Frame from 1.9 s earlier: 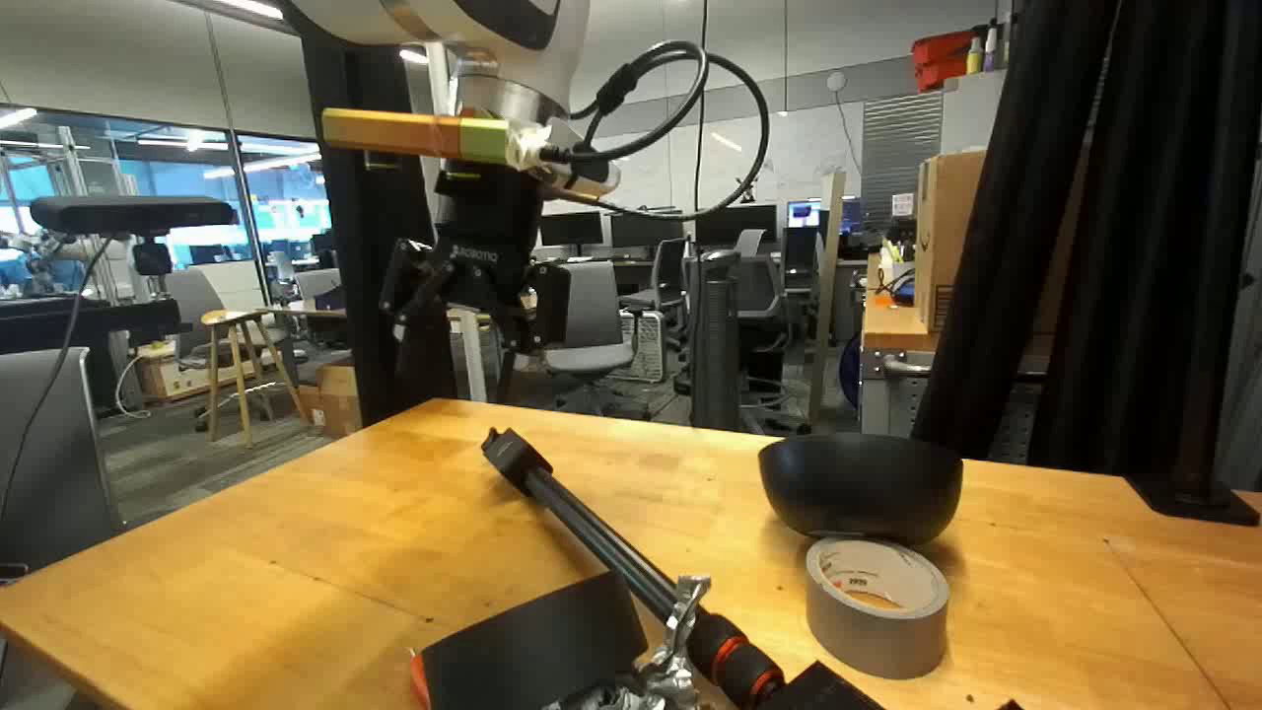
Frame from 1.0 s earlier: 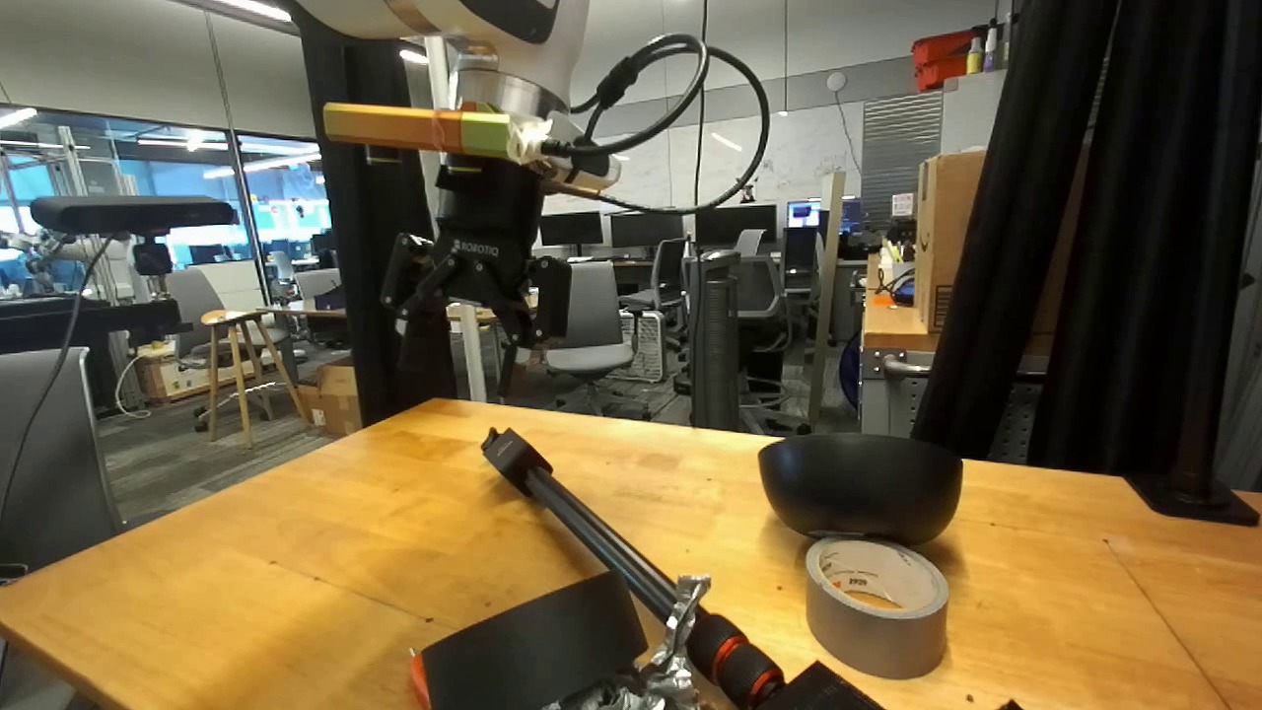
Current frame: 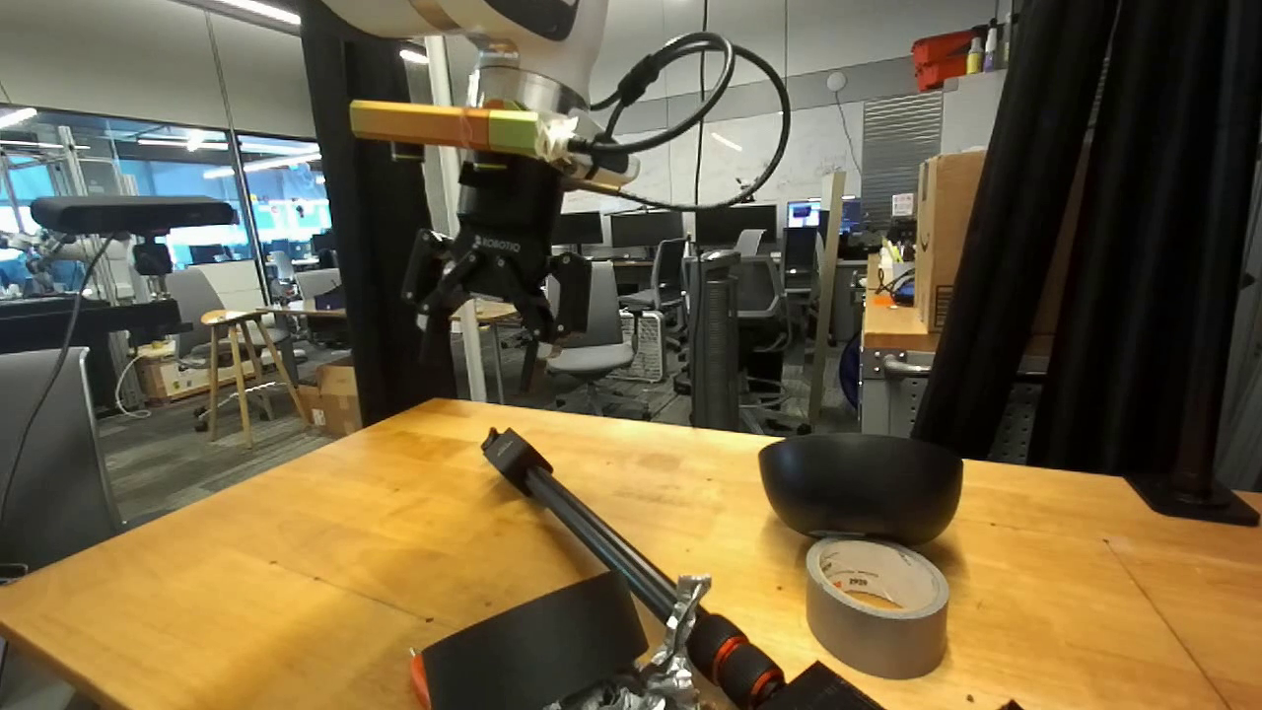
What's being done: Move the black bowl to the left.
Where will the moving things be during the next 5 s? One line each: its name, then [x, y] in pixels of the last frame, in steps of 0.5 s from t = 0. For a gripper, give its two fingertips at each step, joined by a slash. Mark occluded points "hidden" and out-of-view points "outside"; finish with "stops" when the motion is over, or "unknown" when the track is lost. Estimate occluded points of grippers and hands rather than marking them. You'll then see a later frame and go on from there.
gripper: [528, 390]/[436, 367] [648, 348]/[549, 325] [715, 331]/[609, 300] [777, 324]/[678, 288] [822, 362]/[733, 326] [831, 395]/[750, 360] [838, 416]/[759, 380] [860, 450]/[782, 410] [857, 465]/[780, 424] [845, 468]/[774, 430] [826, 470]/[787, 449]

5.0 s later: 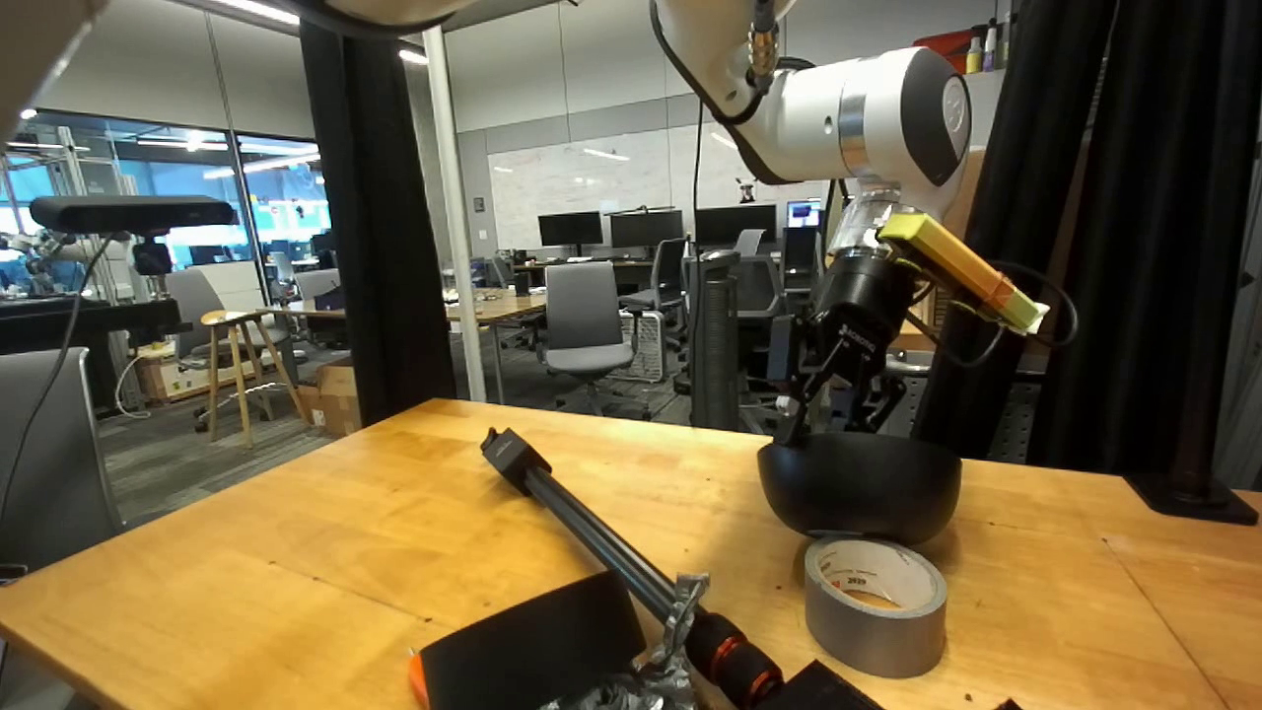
black bowl: [860, 487] [885, 497] [878, 491] [824, 462] [758, 438] [692, 415] [646, 421] [633, 460] [617, 461] [590, 450] [566, 443]
green block: hidden hidden hidden hidden hidden hidden [674, 440] [660, 477] hidden hidden hidden
gripper: [826, 470]/[787, 449] [809, 458]/[804, 455] [809, 454]/[804, 451] [758, 405]/[751, 402] [668, 341]/[662, 340] [614, 340]/[608, 340] [568, 383]/[561, 384] [557, 433]/[550, 434] [539, 440]/[533, 442] [516, 443]/[509, 446] [495, 429]/[489, 432]

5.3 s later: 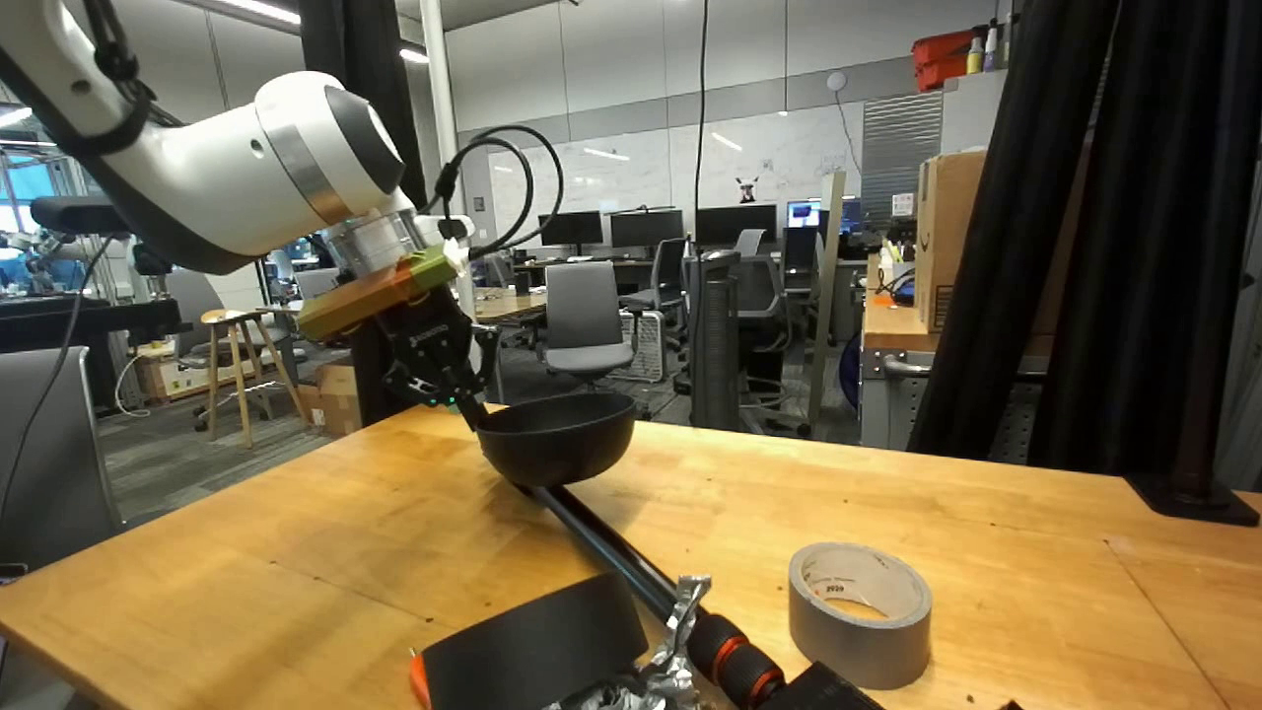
black bowl: [556, 440] [550, 427] [492, 471] [429, 520] [380, 561] [416, 552] [452, 543] [457, 547] [451, 557] [445, 566] [446, 567]
green block: hidden hidden hidden hidden [411, 616] [446, 604] [482, 593] [486, 590] [478, 590] [471, 590] [442, 605]
gripper: [485, 420]/[479, 423] [479, 409]/[474, 412] [478, 406]/[473, 409] [394, 466]/[388, 468] [280, 498]/[274, 500] [273, 490]/[266, 492] [347, 485]/[341, 487] [405, 461]/[399, 464] [389, 499]/[381, 502] [351, 567]/[344, 569] [361, 586]/[326, 593]

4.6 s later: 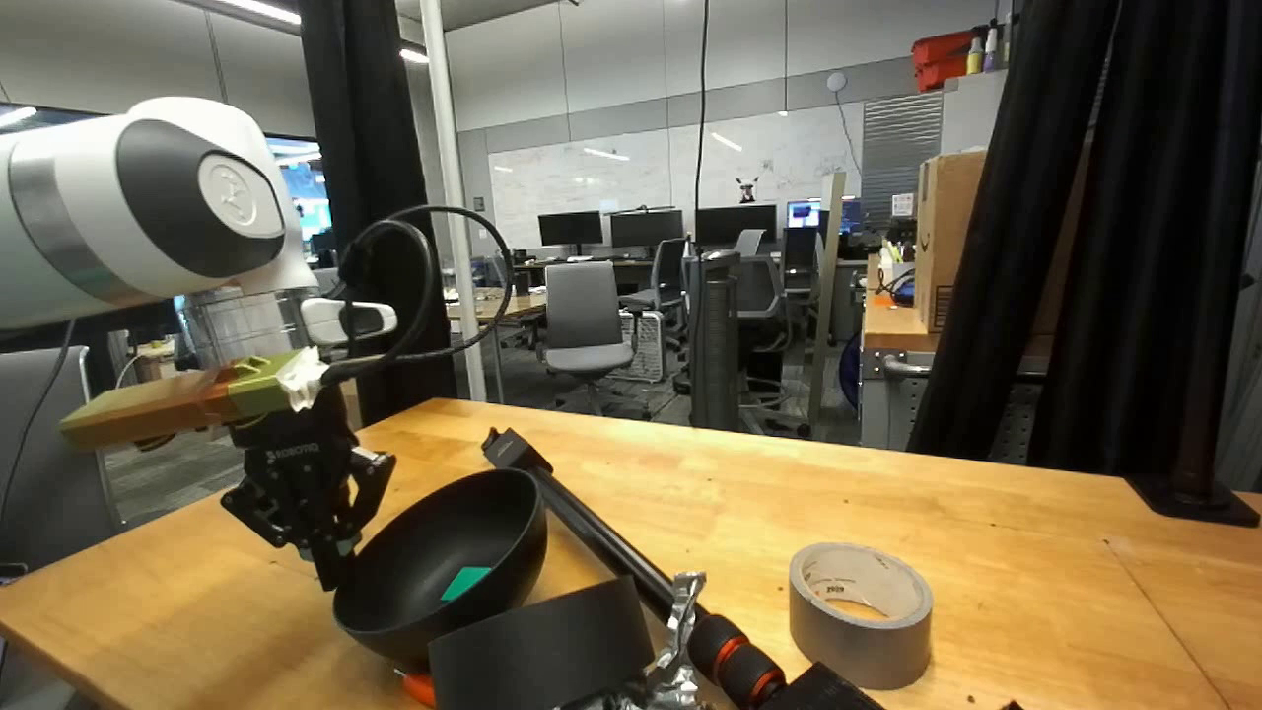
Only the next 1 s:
green block: [469, 590] [435, 609] [428, 613]

